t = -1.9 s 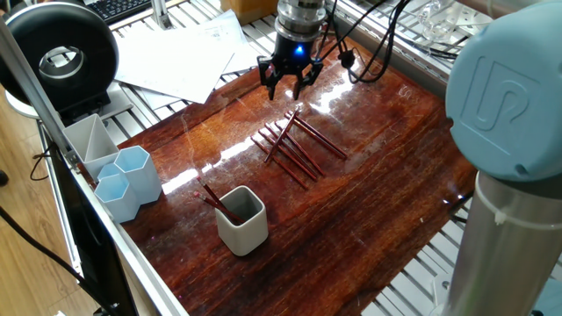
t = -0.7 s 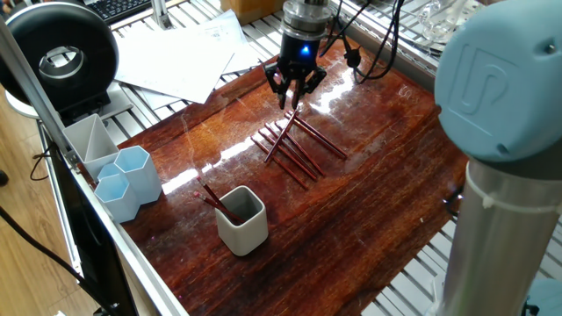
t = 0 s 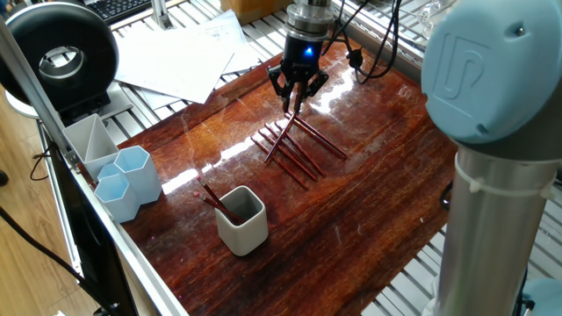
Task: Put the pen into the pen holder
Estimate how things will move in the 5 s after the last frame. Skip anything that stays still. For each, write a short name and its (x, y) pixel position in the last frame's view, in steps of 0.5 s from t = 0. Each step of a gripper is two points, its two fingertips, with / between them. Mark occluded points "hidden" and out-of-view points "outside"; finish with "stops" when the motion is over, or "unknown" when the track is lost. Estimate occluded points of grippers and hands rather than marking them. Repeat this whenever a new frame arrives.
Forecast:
red pencil: (281, 137) (281, 137) (281, 137) (281, 137) (281, 137) (281, 137) (281, 137) (283, 137) (285, 131) (287, 121) (286, 114)
gripper: (284, 111)/(296, 111) (284, 113)/(296, 113) (285, 116)/(297, 116) (284, 120)/(296, 120) (285, 121)/(297, 122) (285, 122)/(297, 122) (284, 123)/(296, 123) (284, 124)/(295, 124) (283, 124)/(293, 124) (283, 122)/(290, 122) (287, 119)/(288, 119)

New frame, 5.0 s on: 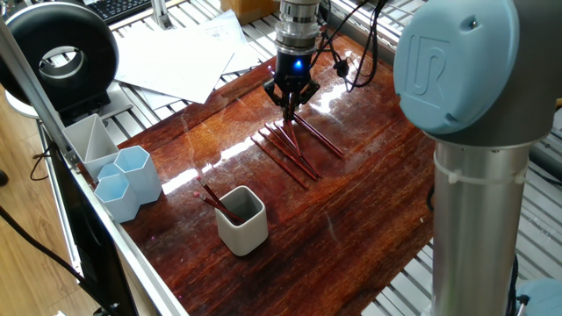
red pencil: (286, 114) (284, 108) (291, 98) (301, 81) (308, 73) (315, 68) (309, 77) (300, 88) (298, 94) (295, 99) (293, 103)
gripper: (287, 119)/(288, 119) (284, 112)/(284, 112) (294, 96)/(295, 96) (303, 76)/(303, 75) (317, 68)/(318, 68) (313, 69)/(314, 69) (305, 79)/(305, 79) (297, 89)/(297, 89) (301, 95)/(301, 95) (293, 102)/(293, 102) (290, 101)/(290, 101)

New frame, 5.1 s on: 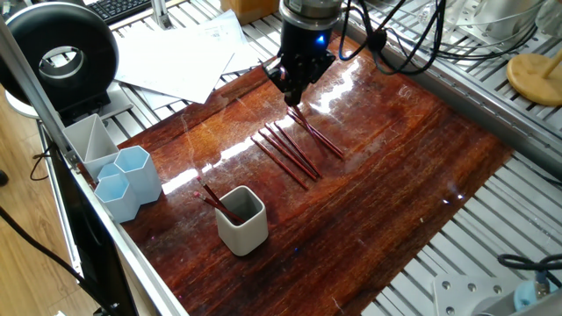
red pencil: (293, 103) (272, 105) (255, 101) (233, 97) (213, 102) (201, 122) (203, 133) (205, 145) (210, 152) (219, 159) (233, 169)
red pencil: (221, 205) (221, 205) (221, 205) (221, 205) (221, 205) (221, 205) (221, 205) (221, 205) (221, 205) (221, 205) (234, 204)
gripper: (289, 101)/(290, 101) (267, 104)/(268, 103) (251, 100)/(251, 99) (230, 92)/(230, 91) (197, 94)/(198, 94) (192, 111)/(193, 111) (192, 127)/(193, 127) (195, 134)/(196, 134) (201, 139)/(202, 139) (215, 148)/(215, 148) (227, 157)/(228, 157)

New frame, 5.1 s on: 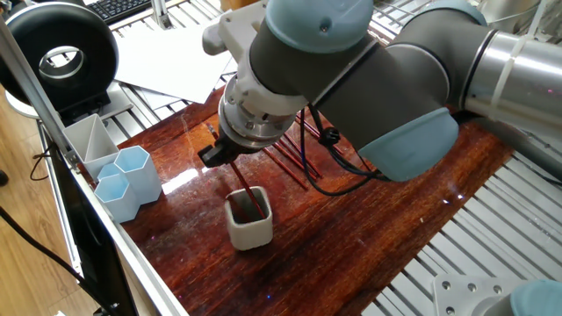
red pencil: (236, 171) (235, 168) (229, 156) (226, 158) (230, 165) (245, 180) (248, 189) (241, 190) stops
red pencil: (236, 204) (246, 193) (245, 191) (245, 190) (245, 190) (243, 196) (243, 196) (245, 190) stops
red pencil: (234, 208) (242, 196) stops
gripper: (228, 157)/(228, 157) (226, 152)/(227, 152) (219, 139)/(219, 139) (217, 145)/(218, 145) (223, 151)/(224, 151) (222, 169)/(241, 158) (228, 177)/(247, 165) (247, 170)/(263, 160) (262, 157)/(276, 147) (277, 165)/(285, 159) (285, 172)/(294, 166)

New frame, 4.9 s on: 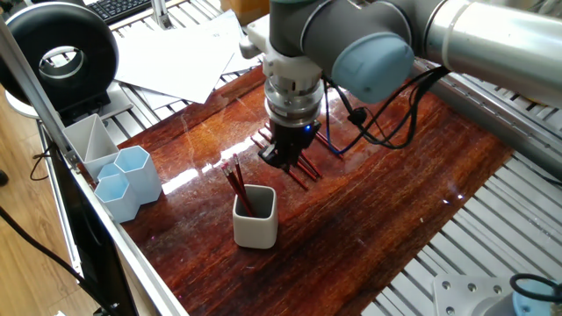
gripper: (284, 170)/(293, 164) (290, 181)/(304, 173) (305, 196)/(318, 187) (315, 200)/(329, 190) (311, 198)/(327, 186) (302, 196)/(318, 184) (308, 203)/(323, 192) (308, 207)/(322, 195) (290, 189)/(304, 177) (263, 186)/(278, 175) (258, 185)/(273, 174)

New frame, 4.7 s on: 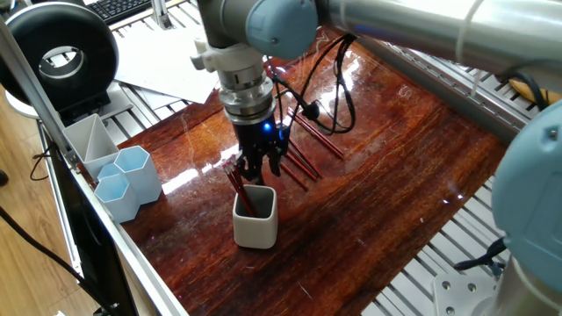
gripper: (261, 186)/(276, 175) (258, 186)/(271, 175) (254, 185)/(266, 176) (254, 178)/(269, 167) (263, 161)/(275, 149) (264, 163)/(277, 154) (267, 160)/(281, 150) (264, 158)/(277, 148) stops

